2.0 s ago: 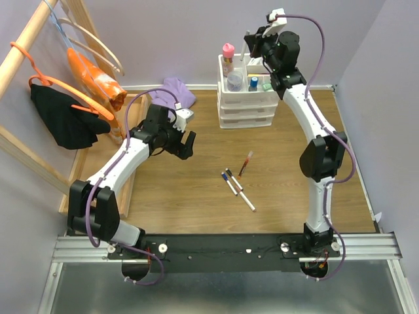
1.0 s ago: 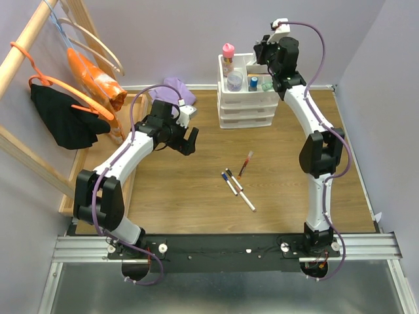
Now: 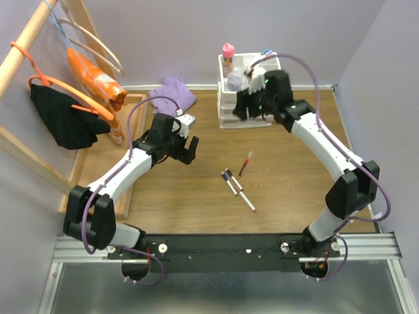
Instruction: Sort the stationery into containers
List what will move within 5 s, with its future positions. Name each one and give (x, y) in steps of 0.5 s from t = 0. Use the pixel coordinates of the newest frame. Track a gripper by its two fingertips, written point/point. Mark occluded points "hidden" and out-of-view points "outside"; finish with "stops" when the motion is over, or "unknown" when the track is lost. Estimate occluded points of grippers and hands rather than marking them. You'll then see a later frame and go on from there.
white marker with brown cap: (246, 200) (246, 200) (246, 200) (246, 199) (246, 194) (244, 113) (249, 39) (250, 43) (250, 51) (253, 54) (256, 55)
robot's right gripper: (234, 109)/(246, 104) (232, 171)/(237, 167) (238, 193)/(243, 188) (239, 197)/(242, 194) (242, 194)/(242, 194) (240, 102)/(240, 102) (251, 33)/(251, 33) (252, 38)/(252, 38) (251, 47)/(251, 47) (247, 55)/(254, 53) (258, 37)/(267, 34)

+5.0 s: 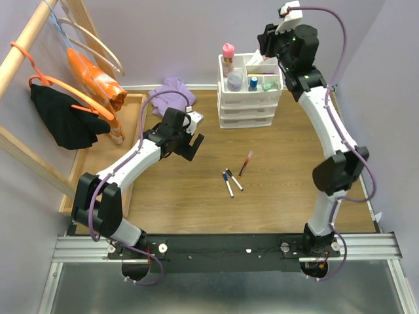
white marker with black cap: (234, 179) (234, 179) (234, 179) (234, 179) (235, 179) (236, 163) (244, 95) (271, 51) (280, 37) (278, 44) (272, 61)
robot's left gripper: (177, 142)/(194, 153) (176, 145)/(194, 156) (171, 148)/(189, 159) (170, 148)/(189, 159) (170, 149)/(188, 160) (170, 149)/(188, 160) (172, 144)/(190, 154) (171, 146)/(189, 157) stops
robot's right gripper: (258, 37)/(267, 34) (232, 148)/(235, 143) (228, 172)/(232, 167) (228, 172)/(232, 168) (227, 175)/(229, 173) (227, 167)/(227, 167) (245, 74)/(245, 74) (276, 28)/(276, 28) (282, 31)/(282, 31) (280, 34)/(281, 34) (277, 41)/(282, 42)

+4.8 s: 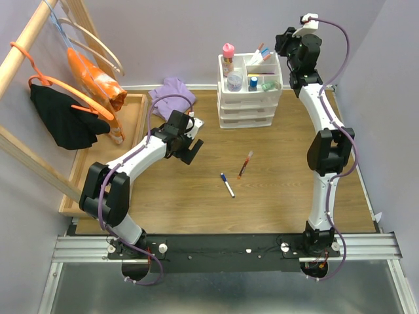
white marker with blue cap: (228, 185) (228, 185) (228, 185) (228, 185) (228, 185) (231, 132) (245, 59) (272, 29) (277, 40) (277, 49) (275, 56)
robot's left gripper: (173, 148)/(189, 159) (173, 146)/(190, 157) (168, 144)/(187, 154) (158, 145)/(179, 152) (156, 145)/(177, 152) (157, 146)/(177, 154) (160, 145)/(179, 155) (163, 145)/(182, 155) (165, 142)/(183, 152) stops
robot's right gripper: (278, 36)/(282, 37) (281, 48)/(286, 48) (221, 157)/(227, 153) (220, 180)/(227, 176) (222, 179)/(226, 176) (214, 148)/(214, 148) (257, 21)/(257, 21) (276, 17)/(276, 17) (280, 29)/(280, 29) (279, 37)/(281, 37) (280, 40)/(285, 40)

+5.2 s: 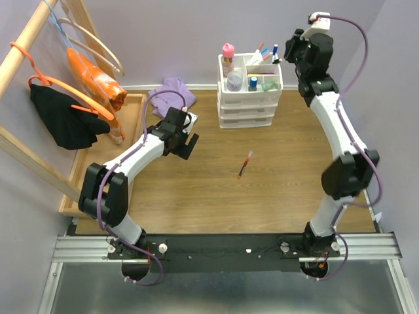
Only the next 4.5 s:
red pen with clear cap: (245, 165) (245, 165) (245, 165) (245, 165) (244, 162) (240, 137) (247, 79) (284, 37) (280, 39) (273, 50)
robot's left gripper: (167, 144)/(186, 154) (169, 151)/(187, 161) (168, 150)/(186, 160) (169, 150)/(187, 161) (171, 152)/(188, 163) (171, 151)/(189, 162) (177, 145)/(193, 158) (178, 142)/(194, 156) stops
robot's right gripper: (288, 43)/(293, 44) (246, 150)/(252, 150) (241, 151)/(244, 152) (242, 158)/(250, 159) (245, 163)/(247, 163) (243, 148)/(243, 148) (246, 65)/(246, 65) (286, 32)/(286, 32) (280, 39)/(280, 39) (275, 42)/(278, 42)

